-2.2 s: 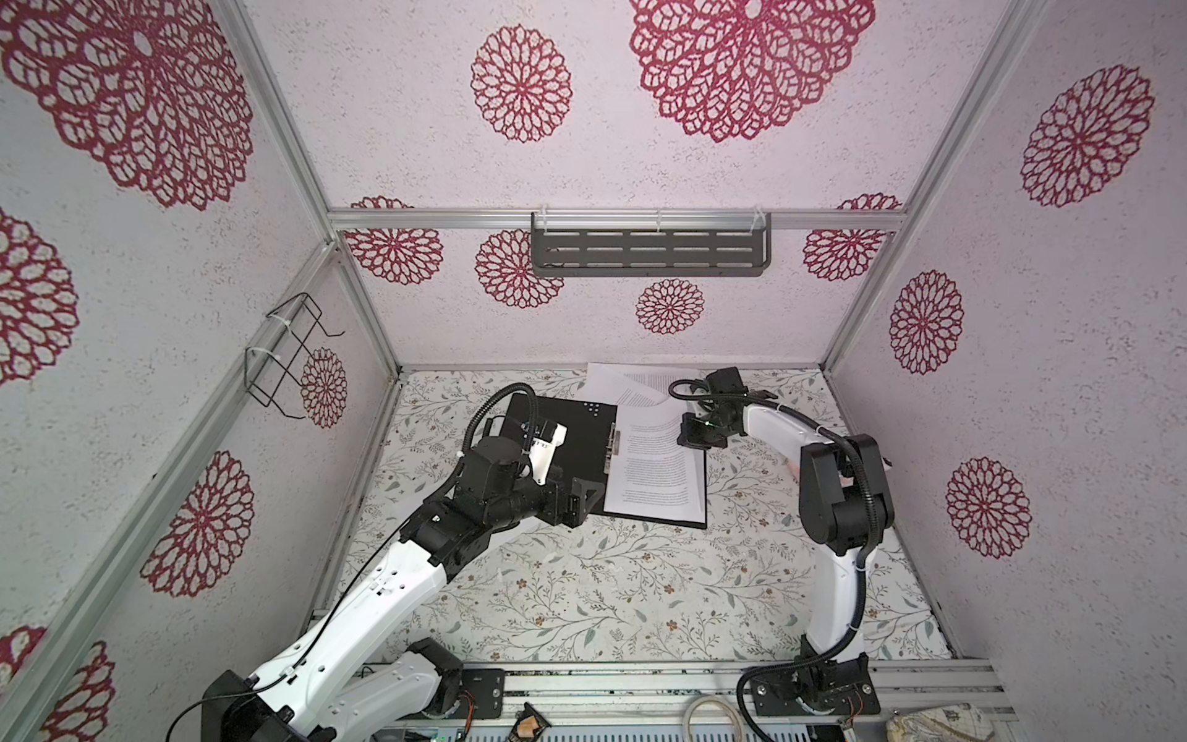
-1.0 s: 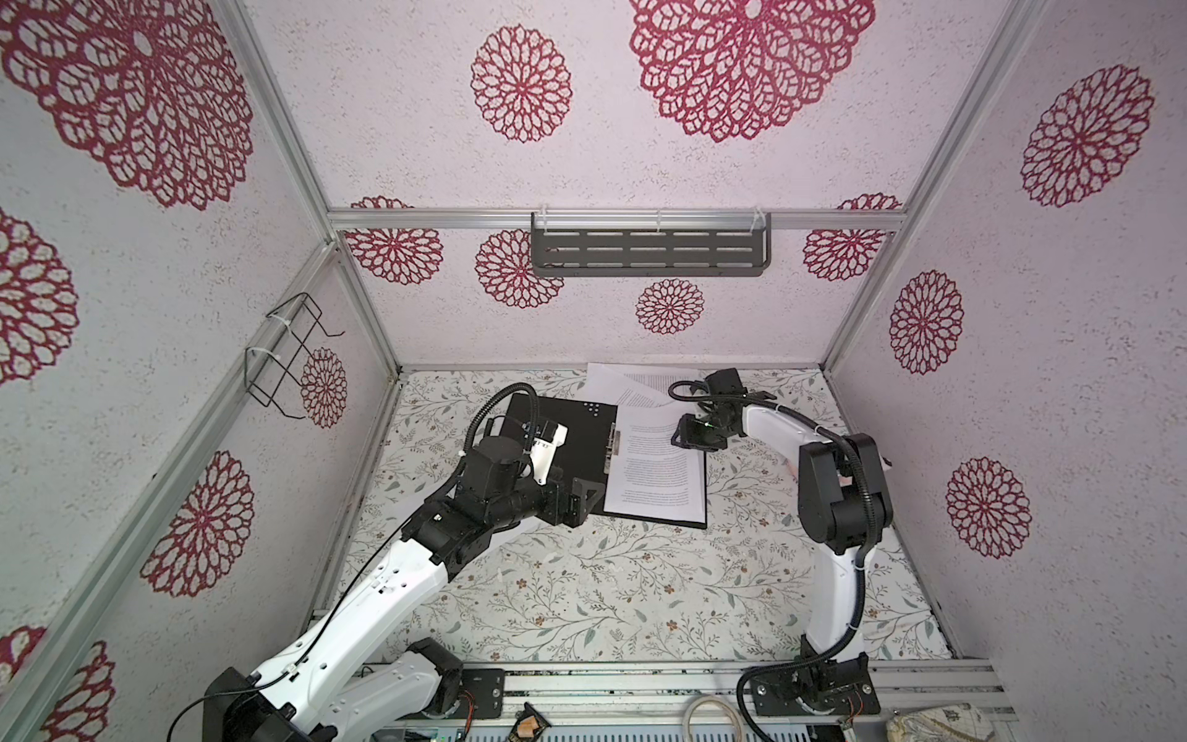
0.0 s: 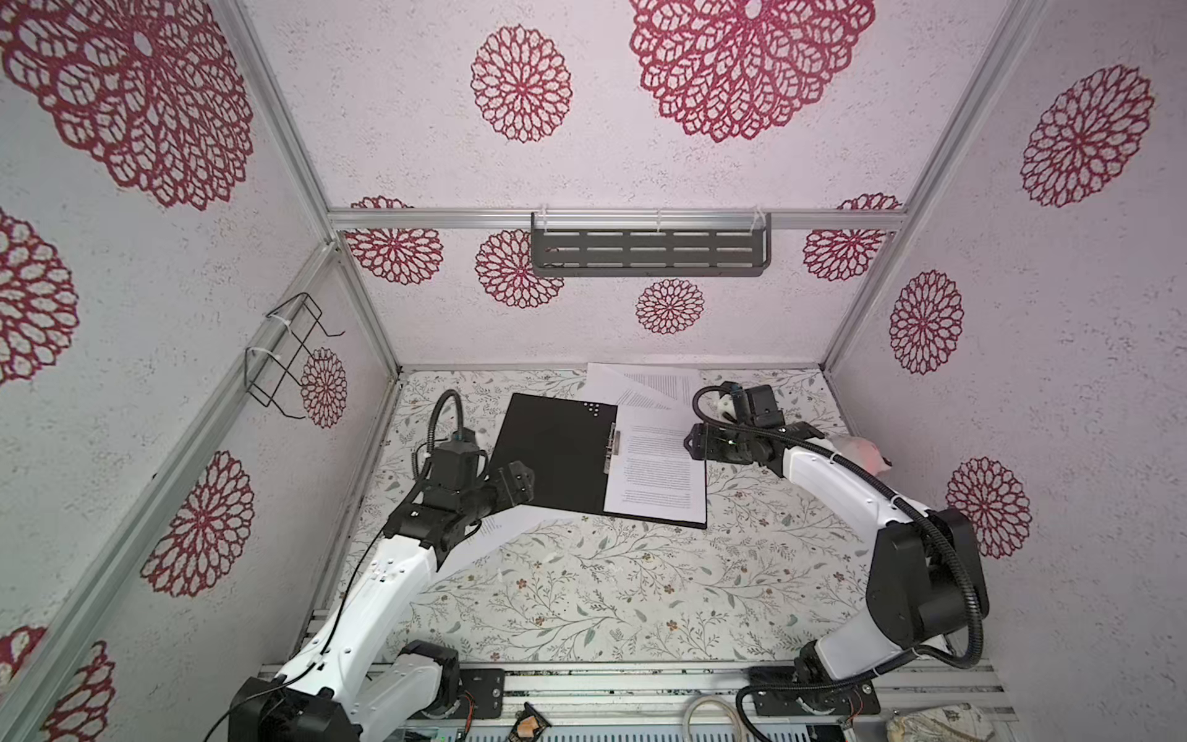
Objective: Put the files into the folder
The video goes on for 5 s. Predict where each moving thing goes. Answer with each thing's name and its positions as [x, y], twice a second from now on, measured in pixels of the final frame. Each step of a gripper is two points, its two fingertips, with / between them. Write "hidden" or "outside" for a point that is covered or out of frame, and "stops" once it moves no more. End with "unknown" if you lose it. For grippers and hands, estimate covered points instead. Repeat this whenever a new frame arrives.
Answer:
printed paper sheet: [473, 518] [473, 518] [473, 518] [479, 521] [507, 535] [522, 538] [535, 540] [566, 546] [582, 555] stops
robot's left gripper: [490, 492]/[532, 476] [414, 513]/[441, 472] [396, 493]/[428, 461] [410, 504]/[444, 473] [447, 550]/[485, 518] [473, 554]/[515, 528] [500, 568]/[547, 554] [567, 585]/[617, 584] [551, 560]/[594, 543] stops
robot's right gripper: [685, 443]/[716, 447] [663, 485]/[694, 486] [665, 493]/[699, 494] [664, 501]/[698, 501] [665, 504]/[698, 505] [663, 507]/[696, 508] [657, 515]/[689, 518] [640, 539]/[671, 542] [632, 552]/[663, 555] [615, 547]/[644, 550] [596, 536]/[625, 541]

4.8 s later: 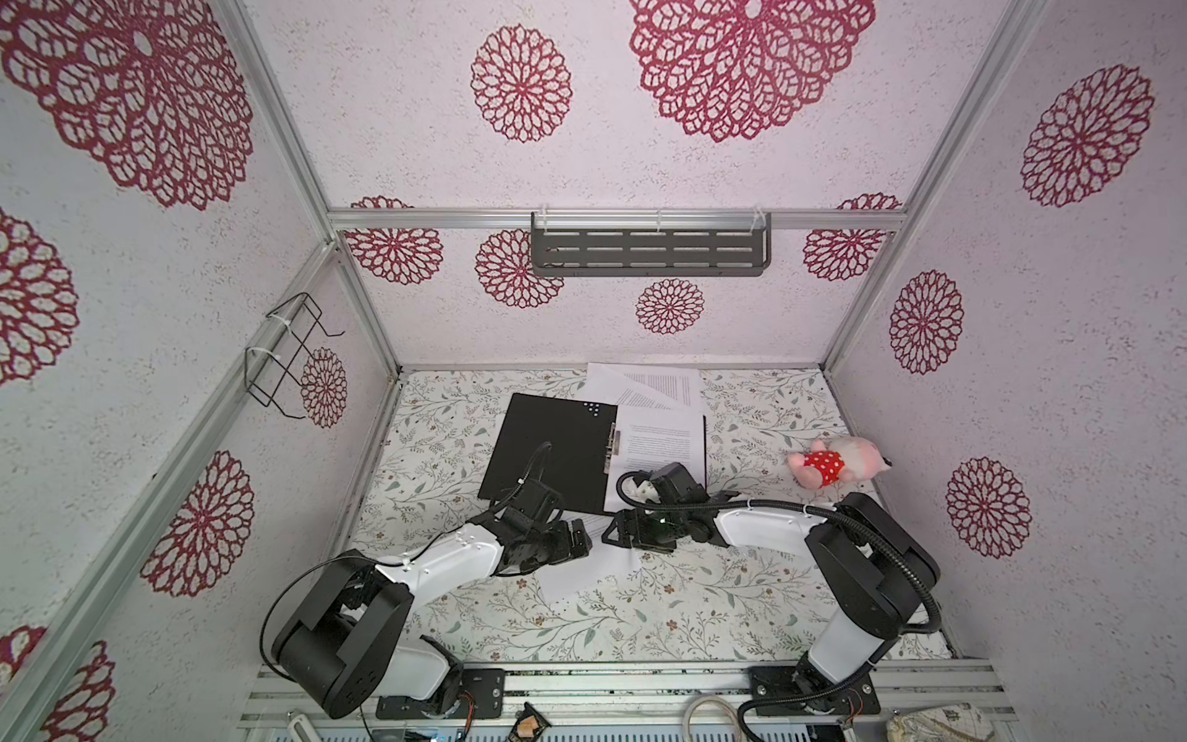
printed paper sheet: [581, 553] [582, 553] [582, 554] [584, 555] [589, 559] [607, 554] [634, 525] [647, 492] [654, 458] [662, 423] [664, 437]
robot's left gripper: [549, 563]/[591, 549] [548, 565]/[590, 552] [548, 564]/[589, 552] [547, 563]/[589, 551] [536, 561]/[581, 551] [499, 489]/[550, 482] [486, 502]/[537, 495] [491, 491]/[541, 486] [514, 462]/[561, 459] [516, 471]/[562, 469] [536, 471]/[578, 474]
robot's right gripper: [603, 541]/[632, 545] [596, 527]/[623, 534] [607, 531]/[625, 538] [620, 541]/[627, 545] [633, 551]/[634, 552] [650, 549]/[651, 550] [655, 507]/[656, 508] [681, 387]/[682, 388] [679, 342]/[680, 343] [701, 425]/[702, 426] [713, 454]/[714, 455]

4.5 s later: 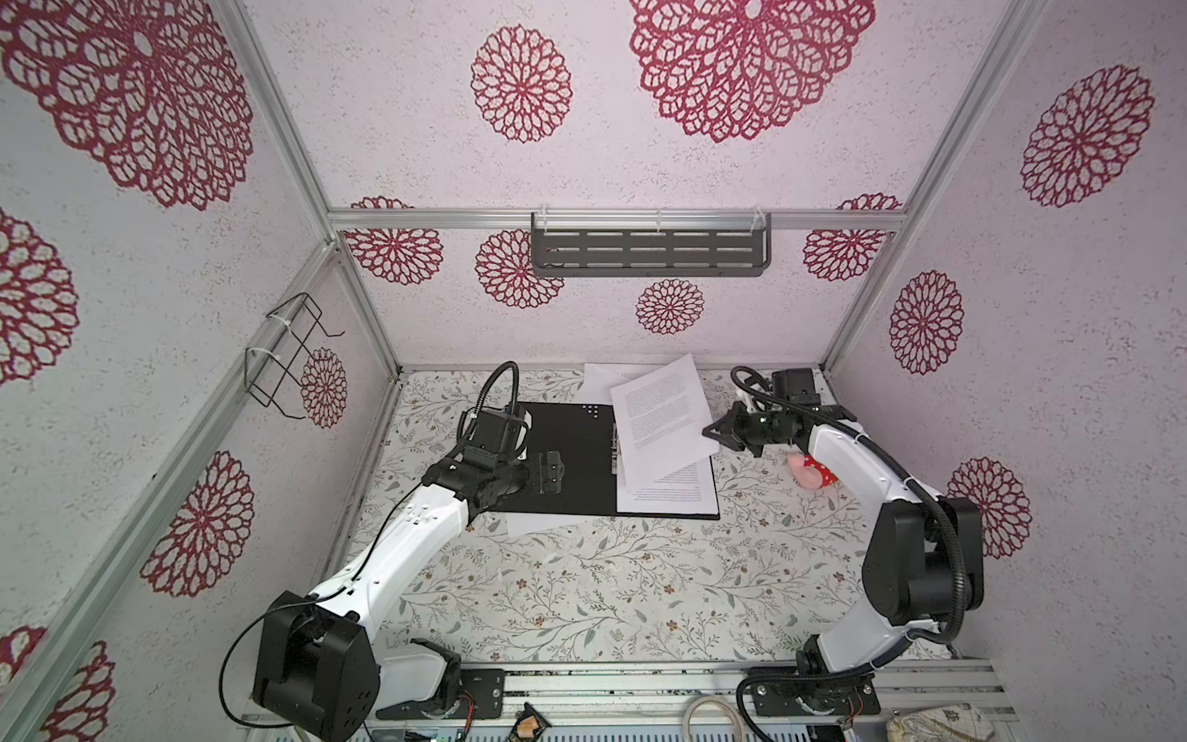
printed paper sheet: [662, 421] [665, 438] [667, 455] stops
robot's left gripper: [517, 471]/[563, 469] [538, 471]/[580, 476] [555, 465]/[594, 486] stops
robot's right gripper: [703, 432]/[704, 433] [713, 454]/[714, 455] [706, 465]/[708, 465] [697, 468]/[698, 469] [695, 468]/[697, 469] [694, 474]/[695, 475] [693, 475]/[695, 475] [689, 472]/[698, 478] [693, 475]/[722, 489] [687, 431]/[716, 437] [625, 437]/[641, 439]

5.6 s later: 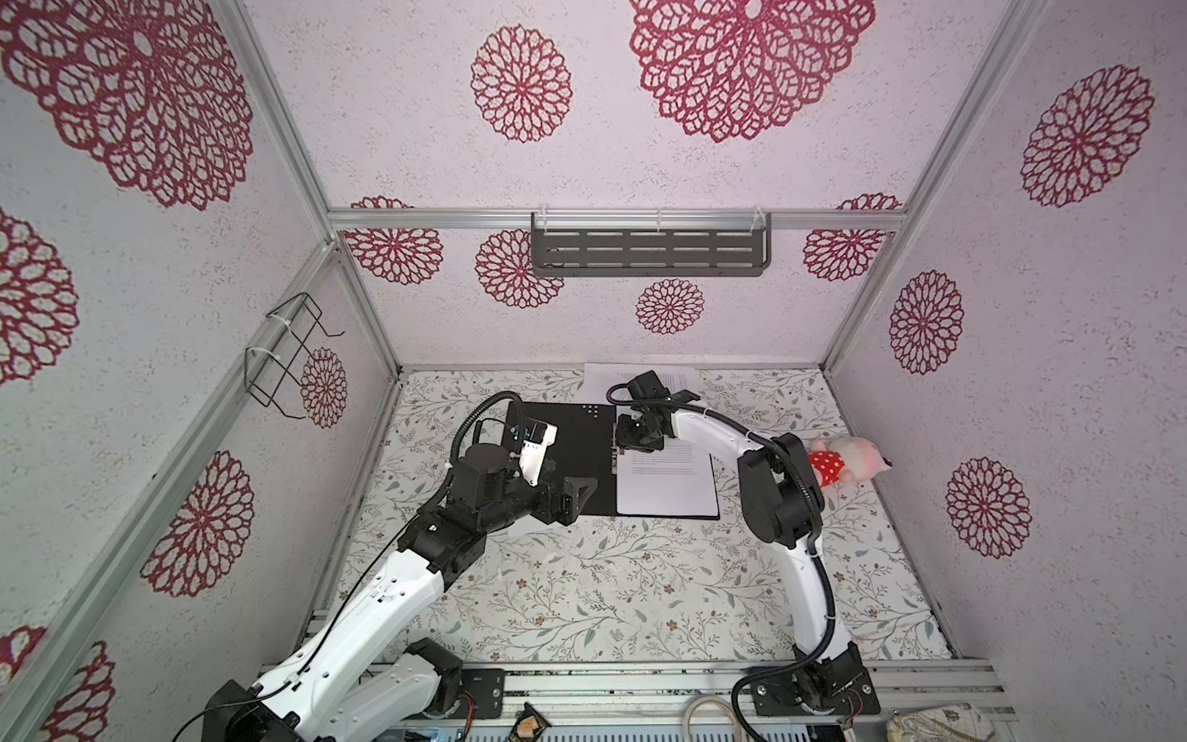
black folder: [610, 458] [610, 458] [615, 459] [622, 468] [634, 492] [644, 517] [647, 529] stops
printed paper sheet: [666, 458] [666, 458] [669, 459] [679, 467] [696, 490] [708, 515] [714, 527] stops
robot's left gripper: [556, 466]/[596, 484] [556, 466]/[596, 484] [556, 466]/[596, 484] [556, 466]/[596, 484] [557, 466]/[596, 484] [556, 468]/[596, 485] [551, 470]/[593, 485] [524, 455]/[568, 459] [476, 458]/[512, 439] [474, 442]/[506, 424] [483, 436]/[509, 421]
robot's right gripper: [618, 441]/[631, 444] [619, 446]/[626, 447] [621, 446]/[625, 447] [630, 450]/[634, 451] [648, 481]/[653, 481] [660, 509]/[664, 510] [657, 514]/[667, 516] [651, 492]/[672, 497] [619, 499]/[642, 500] [593, 508]/[614, 507] [591, 515]/[610, 514]

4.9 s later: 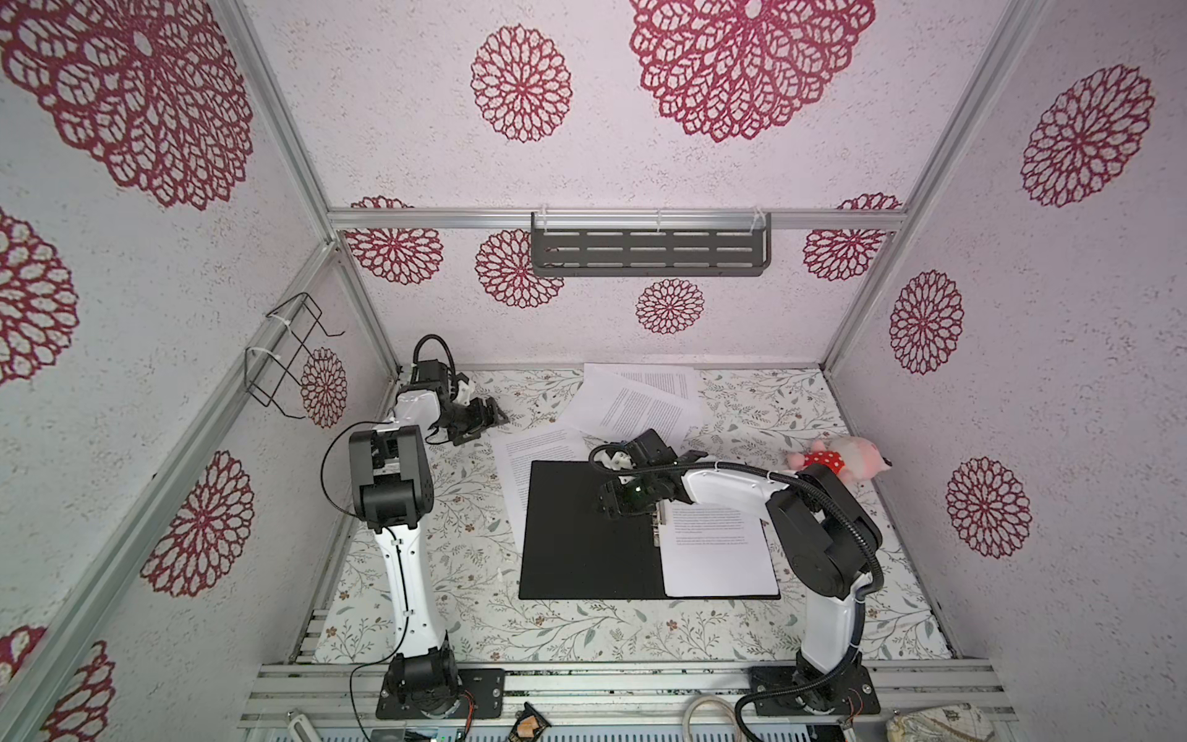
printed paper sheet: [549, 482] [549, 482] [550, 482] [552, 482] [553, 482] [551, 481] [549, 480] [548, 480] [539, 478] [497, 461] [521, 448]
robot's left gripper: [481, 434]/[508, 420] [490, 441]/[517, 427] [497, 449]/[524, 434] [501, 462]/[526, 442] [505, 476]/[528, 453] [512, 490]/[534, 465] [511, 493]/[527, 474] [514, 488]/[518, 483] [511, 484]/[513, 483] [468, 456]/[470, 455] [537, 438]/[539, 438]
robot's right gripper: [591, 514]/[611, 512] [590, 518]/[608, 517] [588, 520]/[605, 520] [586, 520]/[602, 520] [585, 520]/[600, 520] [585, 519]/[599, 520] [583, 519]/[598, 520] [580, 507]/[599, 509] [586, 450]/[608, 453] [611, 419]/[640, 414] [675, 436]/[714, 434]

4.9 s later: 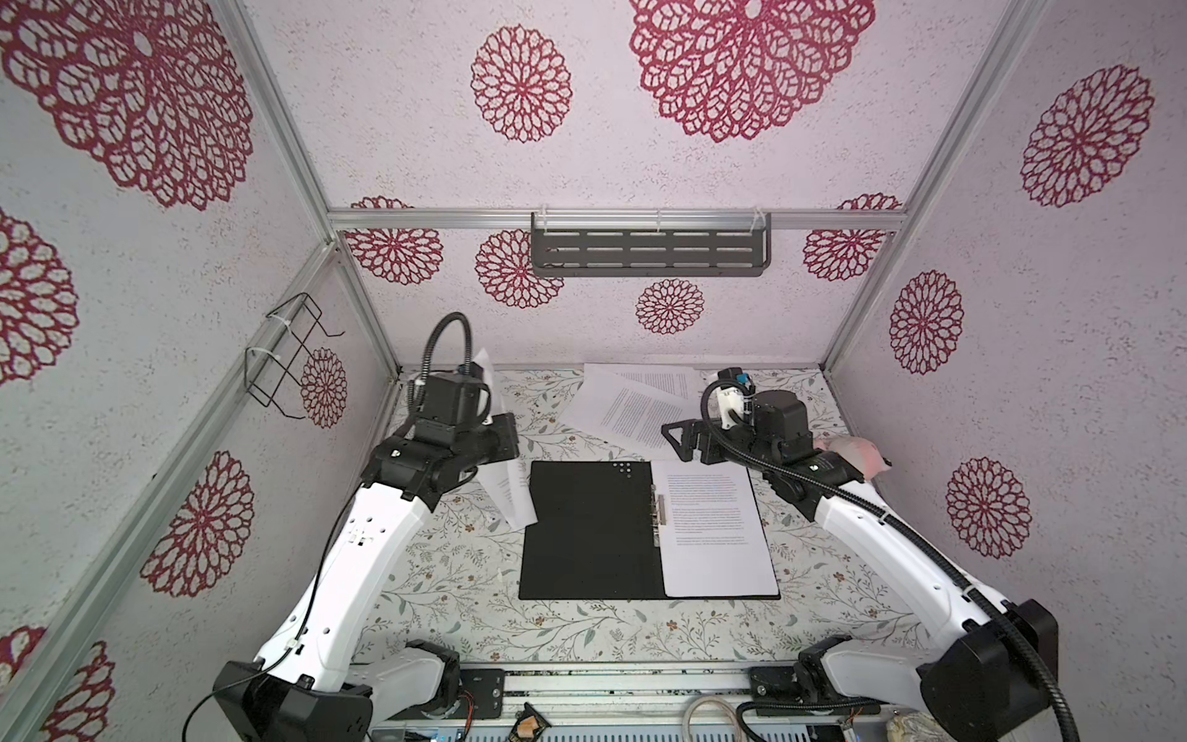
printed paper sheet: [499, 445] [666, 467] [653, 494] [646, 509] [643, 515] [643, 519] [646, 518] [649, 516] [657, 507] [685, 510] [712, 520]
robot's left gripper: [512, 433]/[514, 432] [678, 461]/[681, 462] [624, 462]/[626, 462] [604, 492]/[606, 492] [600, 504]/[602, 503] [605, 504]/[607, 504] [608, 507]/[610, 507] [611, 505]/[612, 504] [596, 497]/[617, 486] [572, 442]/[612, 441] [562, 446]/[600, 462]
robot's right gripper: [664, 430]/[701, 425] [741, 452]/[780, 466] [741, 455]/[775, 471] [695, 486]/[724, 498] [672, 495]/[692, 506] [667, 497]/[680, 505] [668, 499]/[679, 507] [670, 502]/[677, 507] [678, 499]/[679, 500] [706, 491]/[708, 492] [742, 500]/[744, 500]

